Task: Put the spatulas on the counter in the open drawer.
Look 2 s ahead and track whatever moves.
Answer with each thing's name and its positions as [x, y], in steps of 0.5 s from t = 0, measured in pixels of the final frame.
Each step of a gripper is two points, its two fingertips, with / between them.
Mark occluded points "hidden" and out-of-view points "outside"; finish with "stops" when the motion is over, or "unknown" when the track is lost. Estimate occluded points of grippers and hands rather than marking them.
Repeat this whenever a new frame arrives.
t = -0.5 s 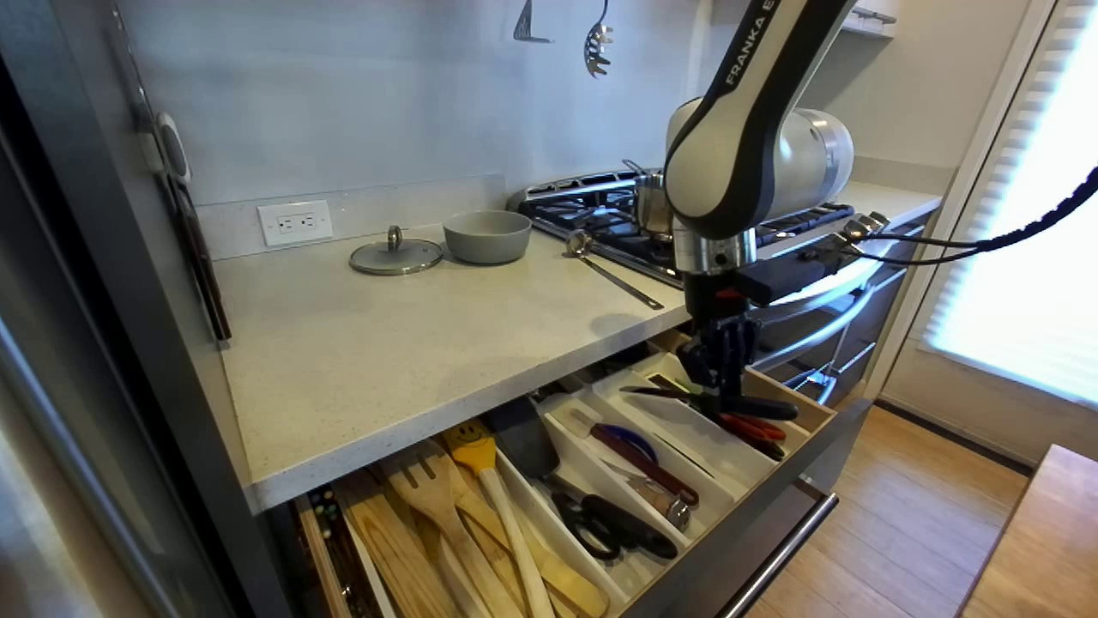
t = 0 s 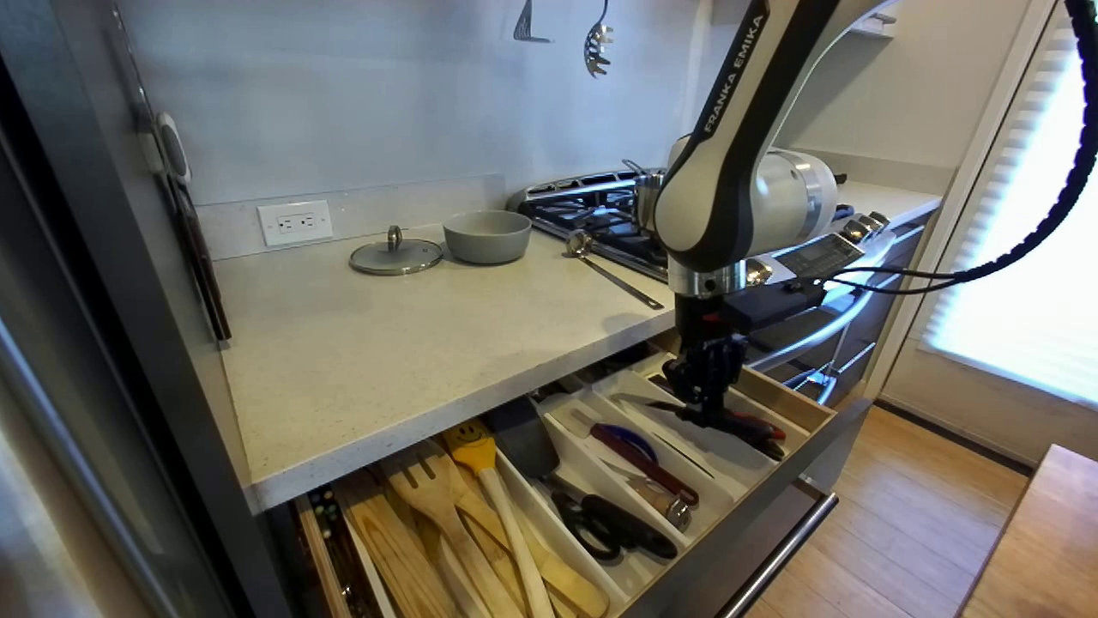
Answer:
gripper: [715, 416]/[702, 424] [707, 409]/[681, 424] [703, 338]/[661, 357] [718, 265]/[674, 280] [745, 213]/[699, 226]

